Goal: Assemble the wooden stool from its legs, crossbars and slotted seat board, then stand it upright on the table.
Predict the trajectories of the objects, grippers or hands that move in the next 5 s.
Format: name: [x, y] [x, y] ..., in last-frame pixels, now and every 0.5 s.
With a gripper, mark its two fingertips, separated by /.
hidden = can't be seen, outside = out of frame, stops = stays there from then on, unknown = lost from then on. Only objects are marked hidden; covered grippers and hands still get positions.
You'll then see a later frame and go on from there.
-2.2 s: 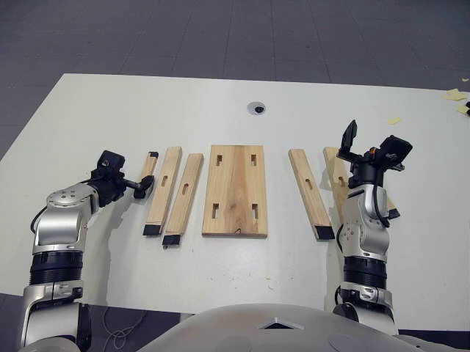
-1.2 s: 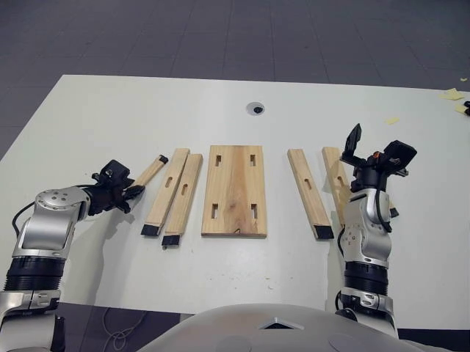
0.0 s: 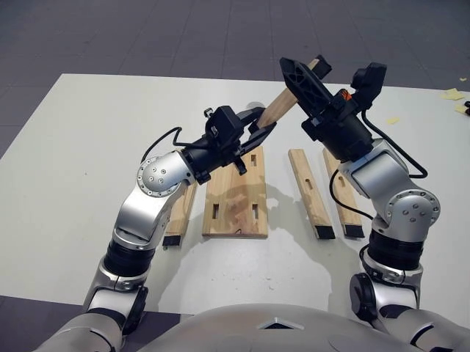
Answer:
short wooden crossbar with black ends: [289, 96] [296, 100] [317, 130] [339, 160] [333, 167] [333, 169] [332, 169] [329, 167] stops
left gripper: [264, 109]/[276, 123] [270, 110]/[281, 125] [227, 84]/[254, 96] [184, 58]/[226, 66] [191, 69]/[234, 79] [194, 78]/[237, 89] [195, 83]/[237, 94] [198, 84]/[240, 96] stops
right gripper: [282, 58]/[302, 65] [291, 61]/[305, 67] [315, 99]/[329, 104] [339, 136]/[352, 142] [329, 144]/[344, 147] [327, 146]/[341, 148] [320, 139]/[339, 138] [310, 124]/[337, 120] [299, 109]/[335, 102] [297, 105]/[336, 96] [300, 106]/[338, 96]

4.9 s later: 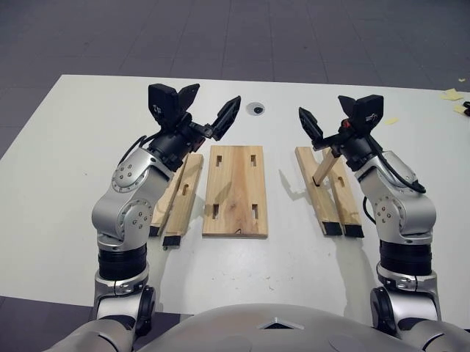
short wooden crossbar with black ends: [326, 164] [325, 165] [325, 165] [324, 165] [324, 165] [324, 166] [345, 120] [335, 93] [290, 121] [282, 126] [256, 108]
slotted wooden leg with black tip: [319, 191] [319, 190] [319, 190] [319, 190] [319, 190] [319, 190] [328, 136] [304, 95] [254, 106] [248, 106] [216, 94]
slotted wooden leg with black tip: [343, 191] [343, 191] [343, 191] [343, 191] [344, 190] [345, 190] [355, 192] [358, 193] stops
left gripper: [199, 84]/[240, 96] [202, 86]/[243, 97] [205, 87]/[246, 98] [206, 89]/[247, 101] [206, 92]/[247, 105] [206, 95]/[247, 109] [199, 92]/[240, 98] [208, 59]/[237, 57] [233, 37]/[247, 40] [232, 48]/[246, 50] [195, 46]/[208, 47]
right gripper: [300, 107]/[339, 96] [303, 101]/[338, 96] [306, 95]/[337, 95] [307, 118]/[335, 117] [305, 160]/[332, 153] [303, 202]/[329, 188] [321, 156]/[344, 148] [302, 125]/[325, 115] [260, 142]/[282, 129] [253, 144]/[276, 132] [258, 157]/[282, 141]

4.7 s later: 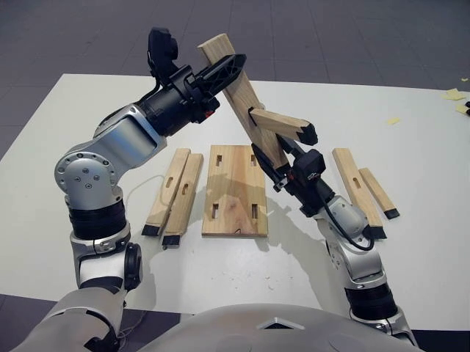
short wooden crossbar with black ends: [283, 125] [237, 97] [206, 143] [192, 156] [179, 170] [183, 169] [195, 158] [203, 151] [201, 153] [191, 177] [201, 173]
slotted wooden leg with black tip: [248, 105] [195, 87] [173, 121] [160, 136] [146, 151] [149, 152] [162, 145] [170, 140] [167, 142] [154, 162] [170, 157]
slotted wooden leg with black tip: [167, 191] [167, 191] [165, 192] [161, 190] [157, 188] [155, 188] stops
slotted wooden leg with black tip: [184, 199] [184, 199] [179, 199] [175, 197] [171, 194] [169, 194] [169, 194] [169, 194] [167, 192] stops
wooden seat board with four slots: [236, 191] [236, 191] [223, 191] [220, 190] [217, 189] [216, 189] [217, 189] [217, 188] [214, 186] [202, 199] [201, 202]
left gripper: [232, 54]/[246, 56] [170, 40]/[182, 40] [154, 79]/[166, 80] [142, 96]/[154, 97] [130, 113]/[142, 114] [136, 112]/[148, 113] [152, 99]/[166, 100] [160, 91]/[176, 92] [156, 94]/[172, 96] [141, 116]/[159, 117] [164, 111]/[183, 112]
right gripper: [252, 144]/[275, 132] [261, 166]/[286, 147] [248, 223]/[267, 191] [260, 215]/[285, 187] [273, 206]/[303, 183] [275, 202]/[306, 179] [271, 200]/[301, 175] [268, 199]/[298, 174] [267, 199]/[297, 174] [268, 200]/[297, 174] [266, 190]/[295, 164]

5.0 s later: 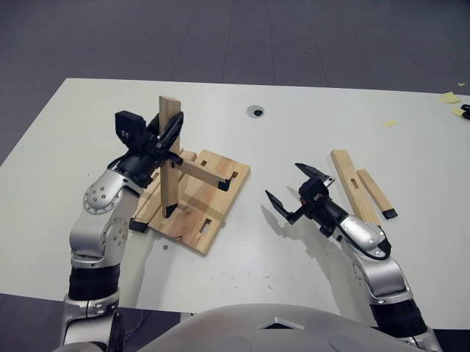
short wooden crossbar with black ends: [201, 173] [241, 106] [221, 71] [217, 62] [255, 60] [293, 60] [292, 73] [256, 115] [230, 134] [227, 135] [231, 143]
slotted wooden leg with black tip: [170, 157] [206, 70] [184, 61] [179, 63] [212, 60] [247, 50] [249, 54] [215, 88] [191, 105] [189, 113] [195, 121]
wooden seat board with four slots: [201, 202] [219, 180] [226, 177] [246, 172] [256, 170] [255, 170] [255, 170] [254, 168] [253, 165] stops
left gripper: [164, 111]/[183, 112] [199, 15]/[224, 16] [164, 4]/[187, 5] [154, 0]/[176, 0] [194, 0]/[217, 0] [231, 0]/[253, 0] [226, 8]/[246, 8] [201, 46]/[218, 48] [181, 69]/[196, 71] [177, 78]/[192, 80] [184, 89]/[199, 91]
right gripper: [266, 190]/[295, 164] [248, 169]/[279, 142] [243, 167]/[269, 142] [259, 162]/[287, 144] [245, 127]/[278, 111] [243, 102]/[278, 88] [265, 109]/[301, 96] [259, 164]/[287, 141] [251, 191]/[275, 163] [261, 164]/[290, 141] [280, 146]/[315, 129]

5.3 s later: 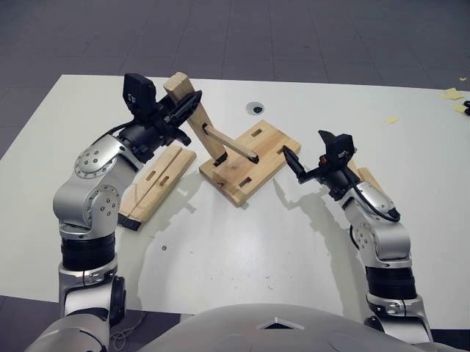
short wooden crossbar with black ends: [231, 143] [226, 141] [225, 146] [230, 153] [233, 152] [237, 155] [247, 155] [249, 155] [251, 154] [256, 156] [261, 157]
slotted wooden leg with black tip: [196, 120] [192, 118] [192, 120] [199, 123] [200, 126] [204, 131] [216, 128] [217, 128] [219, 128] [226, 129] [232, 128]
wooden seat board with four slots: [250, 162] [249, 162] [248, 162] [249, 162] [249, 160] [255, 160] [266, 161] [267, 162] [269, 162] [274, 164] [279, 166]
left gripper: [187, 89]/[202, 92] [182, 87]/[197, 89] [184, 90]/[199, 93] [194, 96]/[209, 99] [192, 100]/[208, 102] [193, 107]/[209, 110] [208, 103]/[224, 108] [209, 103]/[224, 107] [210, 103]/[225, 107] [218, 103]/[233, 108] [225, 103]/[241, 108]
right gripper: [283, 146]/[319, 131] [283, 149]/[318, 134] [284, 151]/[318, 136] [285, 149]/[320, 135] [286, 145]/[322, 132] [287, 143]/[324, 131] [288, 142]/[326, 130] [289, 141]/[326, 130] stops

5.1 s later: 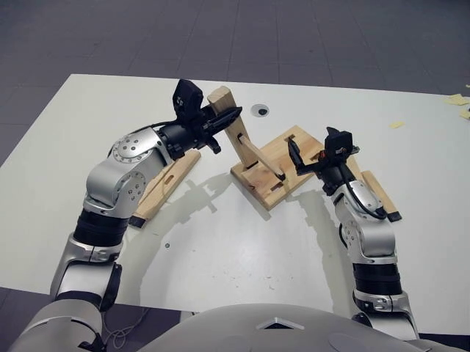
short wooden crossbar with black ends: [261, 157] [259, 152] [258, 150] [268, 149] [272, 148] [277, 147] [281, 147] [282, 147] [285, 147] [285, 148] [285, 153]
slotted wooden leg with black tip: [234, 128] [229, 125] [227, 124] [234, 126] [237, 126] [240, 127] [242, 128] [243, 128] [245, 130] [245, 131] [245, 134]
wooden seat board with four slots: [281, 166] [277, 164] [276, 163] [280, 161] [281, 160] [281, 157] [282, 155] [281, 154] [280, 153] [280, 154] [281, 158]
left gripper: [227, 103]/[242, 108] [217, 81]/[241, 86] [208, 18]/[245, 19] [239, 26]/[279, 38] [214, 6]/[257, 9] [229, 18]/[272, 22] [254, 31]/[296, 38] [263, 27]/[306, 36] [267, 39]/[308, 54] [253, 32]/[293, 46] [224, 0]/[264, 0]
right gripper: [289, 137]/[327, 127] [288, 138]/[326, 128] [285, 139]/[323, 128] [285, 141]/[322, 130] [285, 140]/[322, 130] [285, 141]/[322, 131] [284, 142]/[321, 131] [284, 144]/[320, 132] [283, 146]/[319, 134] [282, 149]/[317, 138] [279, 155]/[313, 144]

